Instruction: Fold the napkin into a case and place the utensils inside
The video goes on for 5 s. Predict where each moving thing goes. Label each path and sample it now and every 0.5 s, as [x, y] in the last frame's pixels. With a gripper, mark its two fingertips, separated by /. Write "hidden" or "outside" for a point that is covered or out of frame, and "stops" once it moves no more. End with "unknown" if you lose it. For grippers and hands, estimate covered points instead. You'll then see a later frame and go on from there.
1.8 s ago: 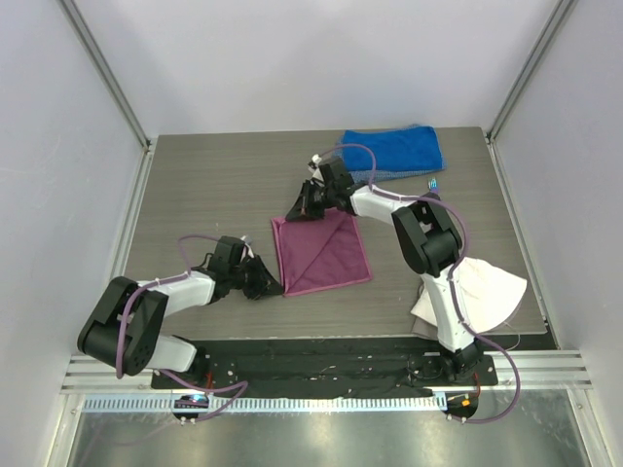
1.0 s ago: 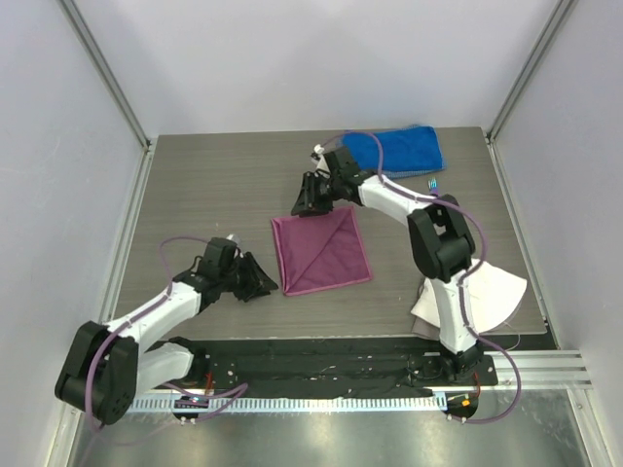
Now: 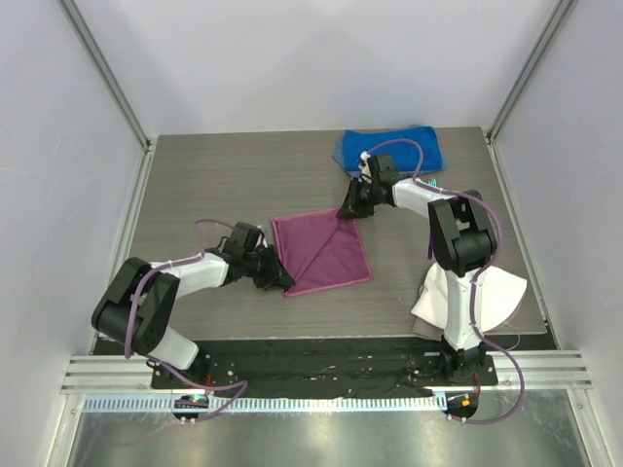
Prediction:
robot's left gripper: [290, 285]/[294, 282] [287, 279]/[295, 273] [283, 233]/[288, 229] [282, 230]/[286, 226] [267, 212]/[274, 206] [226, 240]/[231, 233] [222, 243]/[228, 237] [220, 244]/[226, 237] [224, 249]/[232, 239] [253, 253]/[264, 240] [270, 241]/[280, 227]
robot's right gripper: [339, 216]/[341, 216] [336, 209]/[339, 210] [323, 204]/[334, 206] [321, 233]/[324, 233] [301, 248]/[314, 245] [277, 275]/[288, 270] [278, 282]/[289, 277] [278, 286]/[289, 282] [284, 285]/[288, 283] [294, 282]/[294, 282] [299, 268]/[299, 268]

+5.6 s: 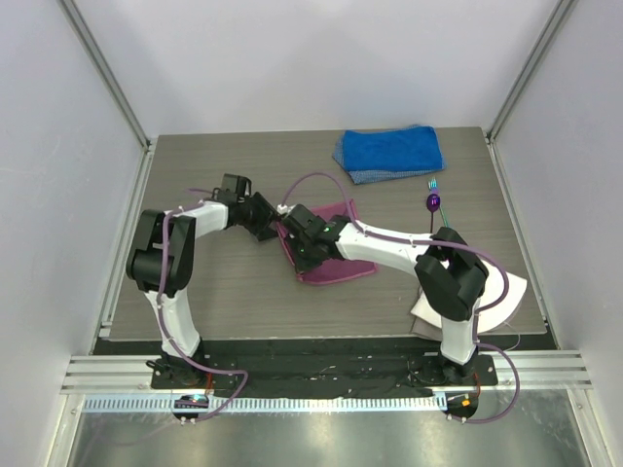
magenta napkin: [327, 243] [326, 242] [313, 242] [227, 249] [222, 271] [236, 274] [255, 272] [258, 271] [258, 271] [260, 272] [273, 272]
robot's left gripper: [279, 234]/[287, 222] [283, 227]/[285, 223] [271, 219]/[271, 219] [171, 189]/[171, 189] [221, 230]/[221, 229] [261, 231]/[261, 231] [271, 207]/[288, 200] [269, 245]/[284, 239] [264, 248]/[279, 242] [261, 250]/[276, 243] [252, 265]/[268, 257]
robot's right gripper: [300, 269]/[300, 269] [299, 264]/[299, 264] [293, 266]/[293, 266] [183, 270]/[183, 270] [237, 295]/[237, 295] [280, 291]/[280, 291] [306, 291]/[314, 290] [302, 286]/[314, 285] [297, 289]/[308, 287] [303, 289]/[309, 288] [315, 286]/[315, 286]

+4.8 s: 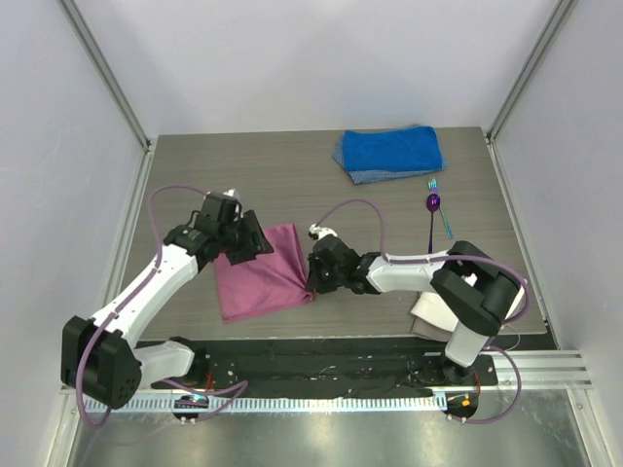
magenta napkin: [263, 272] [287, 271] [301, 270] [301, 269] [303, 265] [303, 265] [307, 265] [307, 264] [307, 264] [306, 265] [300, 270]
robot's left gripper: [257, 256]/[273, 249] [246, 267]/[261, 259] [254, 258]/[260, 254] [250, 260]/[255, 257] [237, 266]/[244, 261] [241, 265]/[252, 255] [248, 275]/[257, 265] [249, 278]/[258, 268] [250, 278]/[259, 267] [250, 276]/[260, 265] [244, 278]/[258, 260]
robot's right gripper: [310, 287]/[310, 287] [335, 278]/[337, 277] [349, 260]/[364, 257] [354, 271]/[356, 271] [364, 261]/[368, 260] [321, 281]/[340, 270] [301, 312]/[315, 300] [298, 312]/[308, 302] [296, 315]/[309, 302] [298, 311]/[301, 309] [294, 316]/[294, 316]

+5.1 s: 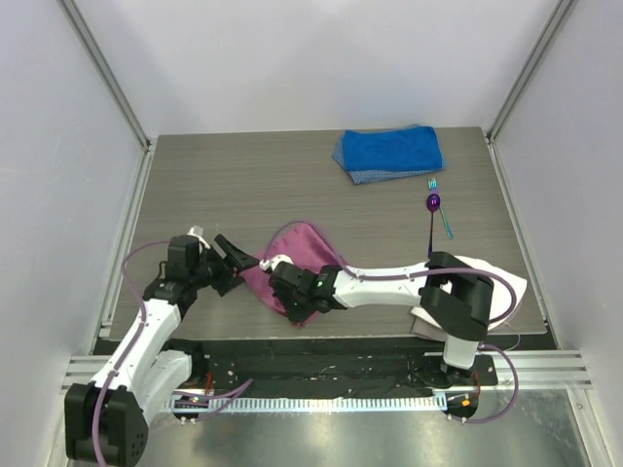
magenta napkin: [299, 270] [301, 267] [302, 266] [302, 265] [302, 266] [284, 287] [283, 291] [291, 291] [270, 285] [255, 281] [255, 280]
robot's left gripper: [244, 278]/[257, 260] [241, 270]/[253, 251] [246, 278]/[257, 258] [246, 280]/[256, 261] [249, 274]/[250, 271] [230, 273]/[230, 273] [229, 275]/[229, 275] [244, 261]/[244, 261] [218, 253]/[218, 253] [223, 261]/[223, 261] [232, 259]/[232, 259]
robot's right gripper: [293, 315]/[293, 315] [297, 296]/[297, 296] [299, 291]/[299, 291] [298, 288]/[298, 288] [299, 290]/[299, 290] [276, 329]/[276, 329] [282, 325]/[282, 325] [292, 319]/[292, 319] [271, 312]/[271, 312] [272, 317]/[272, 317] [281, 311]/[281, 311]

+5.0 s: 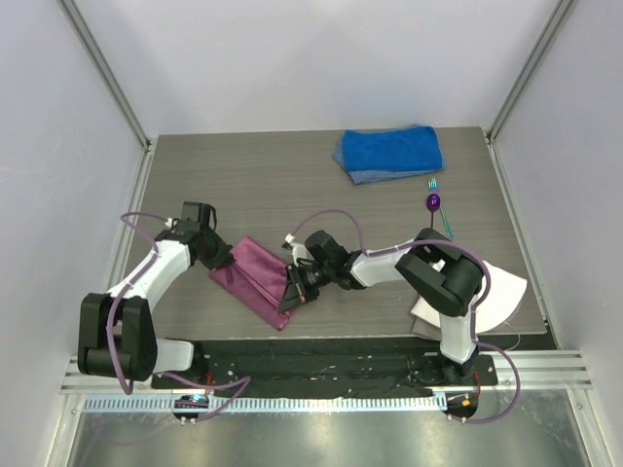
robot's left gripper: [232, 259]/[232, 259] [228, 259]/[228, 259] [226, 257]/[226, 257] [224, 260]/[228, 256] [221, 257]/[231, 248] [216, 245]/[222, 239] [224, 253]/[226, 251] [223, 255]/[224, 254] [219, 249]/[225, 243] [221, 262]/[226, 256] [222, 261]/[226, 257]
robot's right gripper: [281, 311]/[281, 311] [280, 308]/[283, 308] [280, 306]/[288, 303] [280, 282]/[292, 276] [275, 289]/[275, 289] [276, 297]/[276, 297] [276, 296]/[276, 296] [279, 296]/[279, 296] [282, 289]/[282, 289] [279, 282]/[287, 278] [288, 291]/[296, 287]

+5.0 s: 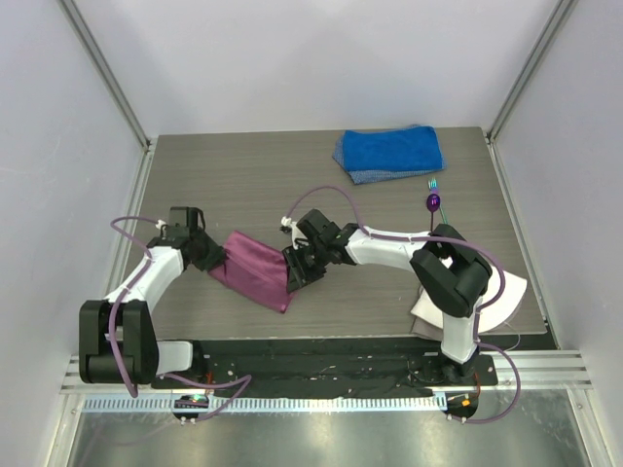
magenta napkin: [256, 270] [256, 270] [256, 270] [255, 269] [256, 267] [255, 267] [255, 266] [254, 264] [254, 264] [256, 265] [269, 279]
robot's left gripper: [222, 261]/[226, 257] [221, 260]/[225, 255] [222, 261]/[226, 257] [225, 261]/[227, 257] [223, 261]/[227, 258] [222, 258]/[227, 253] [224, 263]/[227, 260] [223, 260]/[226, 257] [219, 252]/[223, 248] [227, 252]/[229, 250] [235, 247]/[244, 241]
robot's right gripper: [288, 291]/[296, 287] [289, 291]/[295, 288] [292, 290]/[292, 290] [294, 285]/[294, 285] [297, 283]/[299, 282] [283, 278]/[291, 274] [273, 299]/[275, 298] [278, 304]/[279, 303] [270, 276]/[272, 276] [277, 297]/[277, 296] [273, 303]/[275, 302]

